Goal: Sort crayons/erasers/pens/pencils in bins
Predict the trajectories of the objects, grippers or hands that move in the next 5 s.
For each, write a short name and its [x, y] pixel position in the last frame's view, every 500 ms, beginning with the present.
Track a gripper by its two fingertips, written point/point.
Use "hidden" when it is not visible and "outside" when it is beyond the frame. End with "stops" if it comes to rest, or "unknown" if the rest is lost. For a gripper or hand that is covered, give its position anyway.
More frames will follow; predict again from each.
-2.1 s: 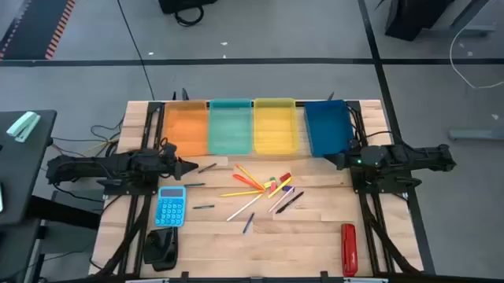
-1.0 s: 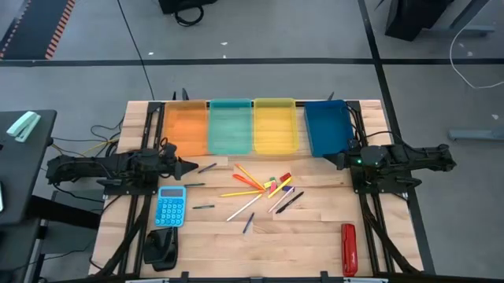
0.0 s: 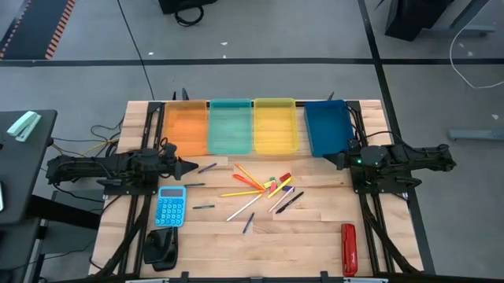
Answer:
robot's left gripper: [198, 166]/[199, 167] [199, 164]/[199, 165] [185, 132]/[184, 132] [205, 115]/[206, 116] [231, 126]/[234, 128] [234, 137]/[236, 140] [211, 153]/[212, 157] [208, 163]/[210, 166] [212, 160]/[214, 161] [210, 170]/[211, 172] [209, 175]/[210, 176]
robot's right gripper: [323, 156]/[324, 155] [323, 156]/[324, 155] [324, 154]/[325, 153] [324, 154]/[325, 153] [323, 153]/[324, 152] [323, 146]/[324, 147] [319, 117]/[319, 117] [291, 156]/[292, 155] [276, 181]/[277, 174] [275, 190]/[275, 184] [273, 190]/[275, 184]

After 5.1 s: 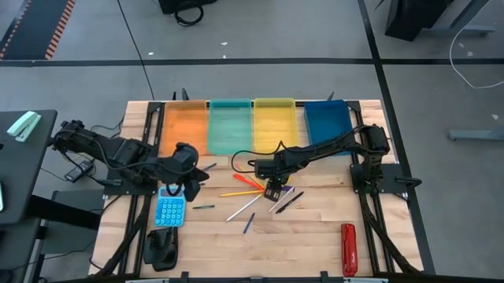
robot's left gripper: [209, 176]/[209, 177] [209, 176]/[209, 177] [209, 176]/[209, 177] [209, 176]/[209, 177] [207, 176]/[208, 177] [208, 172]/[208, 173] [208, 168]/[209, 168] [209, 165]/[210, 166] [210, 162]/[212, 163] [213, 152]/[216, 155] [217, 150]/[220, 154]
robot's right gripper: [273, 190]/[276, 184] [272, 191]/[274, 185] [272, 190]/[268, 183] [277, 191]/[272, 185] [275, 187]/[274, 185] [283, 169]/[282, 166] [313, 127]/[316, 125] [328, 130]/[331, 129] [323, 131]/[332, 128] [298, 160]/[299, 152] [300, 196]/[297, 187]

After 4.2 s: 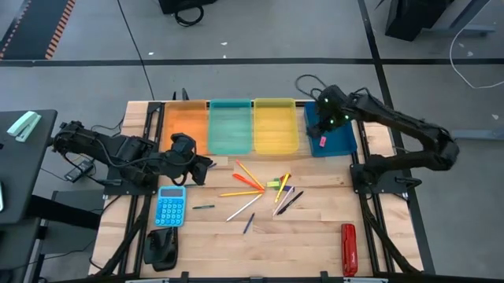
black pen: [291, 203] [291, 203] [291, 203] [290, 202] [287, 200] hidden hidden [268, 141] stops
robot's left gripper: [210, 160]/[213, 162] [217, 149]/[219, 152] [218, 154]/[220, 158] [218, 159]/[220, 162] [218, 159]/[221, 162] stops
robot's right gripper: [305, 135]/[311, 131] [296, 181]/[296, 171] [298, 199]/[295, 191] [297, 202]/[294, 196] [296, 198]/[296, 198] [282, 172]/[282, 171] [279, 134]/[280, 133] [278, 139]/[281, 136] [279, 149]/[280, 144] [279, 180]/[280, 175] [284, 199]/[283, 194]

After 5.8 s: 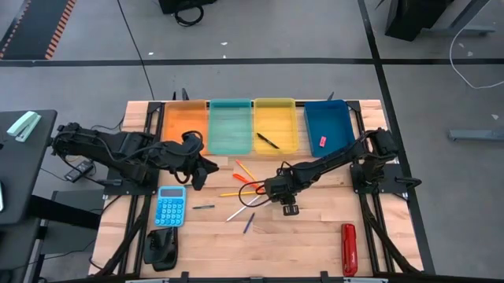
yellow pen: hidden hidden [281, 186] [281, 186] [281, 186] hidden hidden [277, 159] [278, 128] [279, 132] [277, 134]
pale pink pen: [280, 197] hidden [255, 209] [242, 225] stops
robot's right gripper: [282, 201]/[281, 195] [288, 197]/[288, 196] [284, 153]/[284, 153] [279, 173]/[280, 169] [281, 189]/[279, 183] [285, 191]/[283, 185] [280, 188]/[280, 186] [278, 169]/[278, 167] [281, 129]/[283, 128] [279, 135]/[281, 134] [275, 134]/[282, 131]

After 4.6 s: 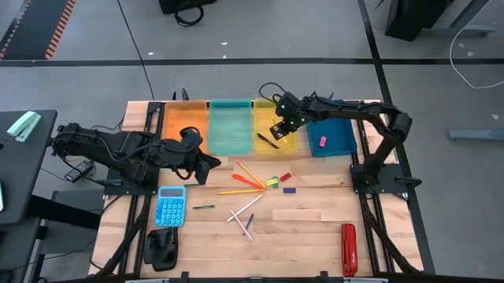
pale pink pen: [242, 225] [242, 225] [242, 225] [242, 225] [242, 225] [242, 225] [243, 225] [244, 225] [250, 220] hidden [281, 116]
robot's left gripper: [220, 161]/[221, 163] [227, 159]/[228, 161] [225, 171]/[224, 174] [221, 180]/[220, 183] [207, 176]/[207, 179] [203, 178]/[203, 181] [202, 182]/[201, 184] [201, 182]/[201, 184] [198, 183]/[198, 184] [198, 182]/[198, 183] [201, 171]/[202, 171]
robot's right gripper: [278, 133]/[281, 131] [274, 134]/[280, 131] [278, 157]/[284, 153] [268, 204]/[275, 201] [247, 217]/[253, 211] [237, 225]/[243, 219] [239, 227]/[245, 221] [242, 223]/[245, 219] [244, 218]/[245, 216] [262, 156]/[264, 154] [274, 113]/[276, 112]

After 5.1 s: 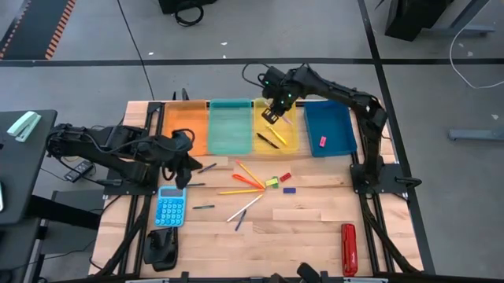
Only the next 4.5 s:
pale pink pen: [281, 116] [278, 131] [276, 140] stops
robot's left gripper: [203, 165]/[203, 166] [209, 149]/[210, 150] [224, 158]/[225, 159] [238, 143]/[238, 143] [267, 155]/[268, 157] [275, 170]/[277, 176] [273, 176]/[275, 184] [273, 170]/[275, 178] [271, 178]/[273, 186] [272, 181]/[273, 186]
robot's right gripper: [275, 115]/[276, 114] [273, 132]/[275, 130] [274, 129]/[277, 124] [282, 114]/[286, 109] [297, 119]/[301, 114] [312, 124]/[315, 119] stops

